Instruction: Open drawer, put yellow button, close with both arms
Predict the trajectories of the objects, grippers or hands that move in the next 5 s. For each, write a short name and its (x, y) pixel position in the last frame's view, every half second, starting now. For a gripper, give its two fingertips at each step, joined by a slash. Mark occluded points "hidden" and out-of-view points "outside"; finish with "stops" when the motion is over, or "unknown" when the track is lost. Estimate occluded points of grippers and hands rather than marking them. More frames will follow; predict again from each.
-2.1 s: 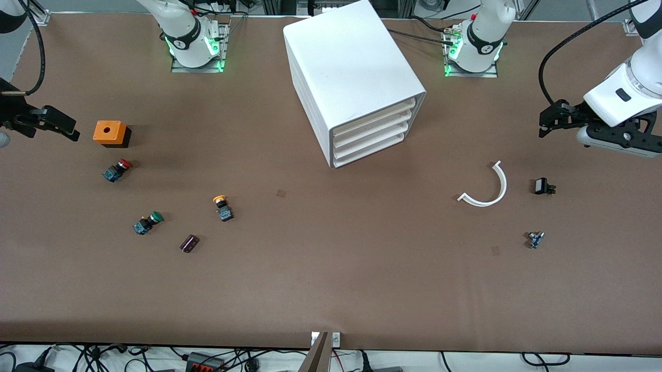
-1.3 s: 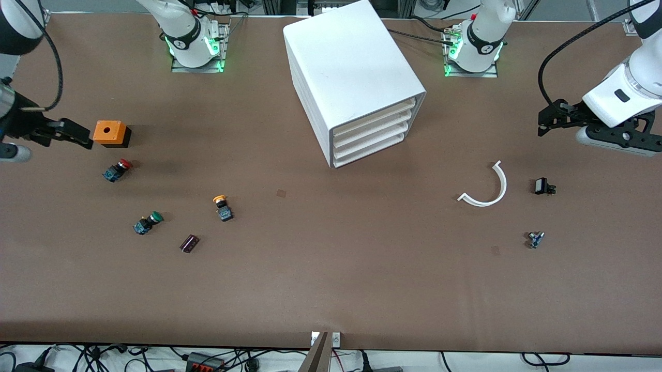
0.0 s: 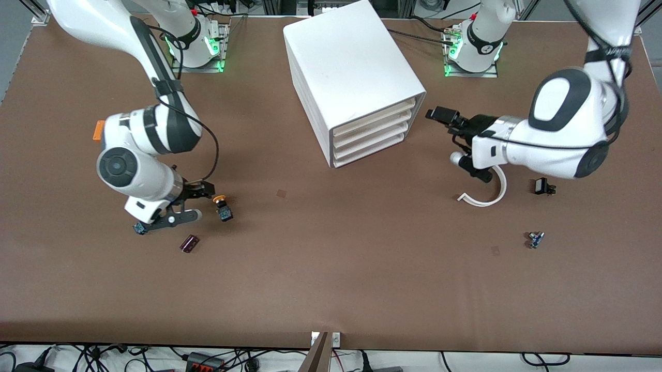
yellow push button: (223, 208) (223, 208) (223, 208) (223, 208) (223, 208) (225, 213) (239, 211) (300, 180) (365, 140) (376, 138) (379, 136)
white cabinet drawer: (363, 94) (363, 94) (363, 94) (363, 94) (363, 95) (370, 108) (383, 131) stops
robot's left gripper: (428, 115)/(448, 129) (407, 123)/(415, 138) (401, 117)/(406, 132) (391, 107)/(393, 121) (386, 110)/(387, 114) (394, 125)/(394, 128) (410, 151)/(410, 155) (433, 153)/(439, 167) (472, 146)/(496, 158) (491, 157)/(526, 156) (495, 165)/(531, 163)
robot's right gripper: (177, 203)/(208, 196) (200, 215)/(228, 208) (209, 212)/(235, 204) (211, 212)/(236, 205) (218, 211)/(230, 208) (216, 222)/(230, 217) (227, 214)/(243, 207) (293, 181)/(308, 173) (356, 143)/(370, 136) (368, 142)/(382, 136) (371, 140)/(385, 134)

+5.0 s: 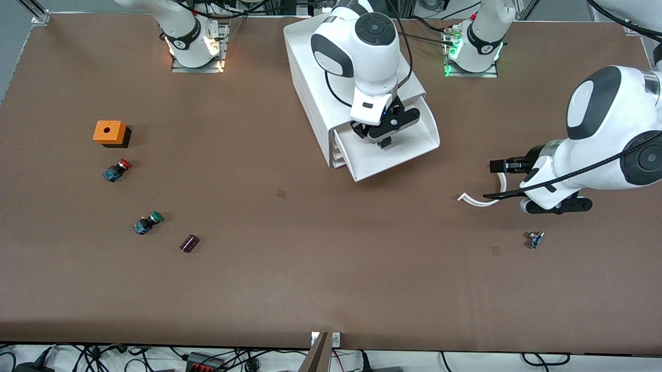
white cabinet drawer: (384, 133) (384, 133) (384, 133) (384, 133) (383, 133) (376, 119) (367, 101) (363, 94) stops
robot's left gripper: (495, 165)/(531, 163) (494, 168)/(530, 166) (482, 169)/(517, 167) (439, 182)/(470, 176) (397, 175)/(424, 166) (382, 156)/(410, 147) (365, 137)/(393, 129) (361, 132)/(389, 124) (407, 153)/(438, 148) (497, 168)/(535, 171) (531, 154)/(573, 161)
robot's right gripper: (371, 140)/(384, 134) (364, 143)/(392, 131) (328, 153)/(364, 144) (202, 201)/(242, 200) (120, 206)/(160, 209) (52, 194)/(92, 201) (6, 160)/(51, 164) (28, 151)/(70, 153) (29, 143)/(71, 146) stops

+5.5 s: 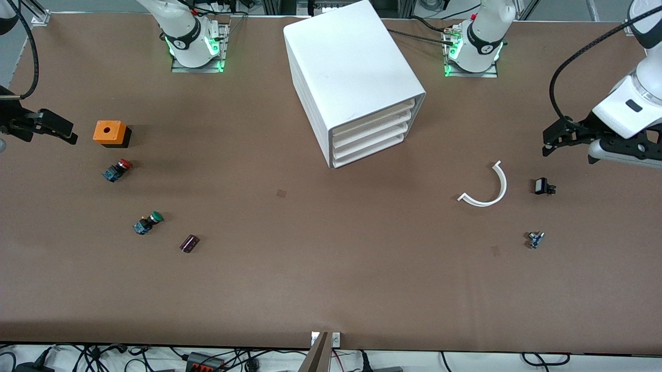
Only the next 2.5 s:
robot's left gripper: (545, 153)/(587, 160) (535, 135)/(575, 142) stops

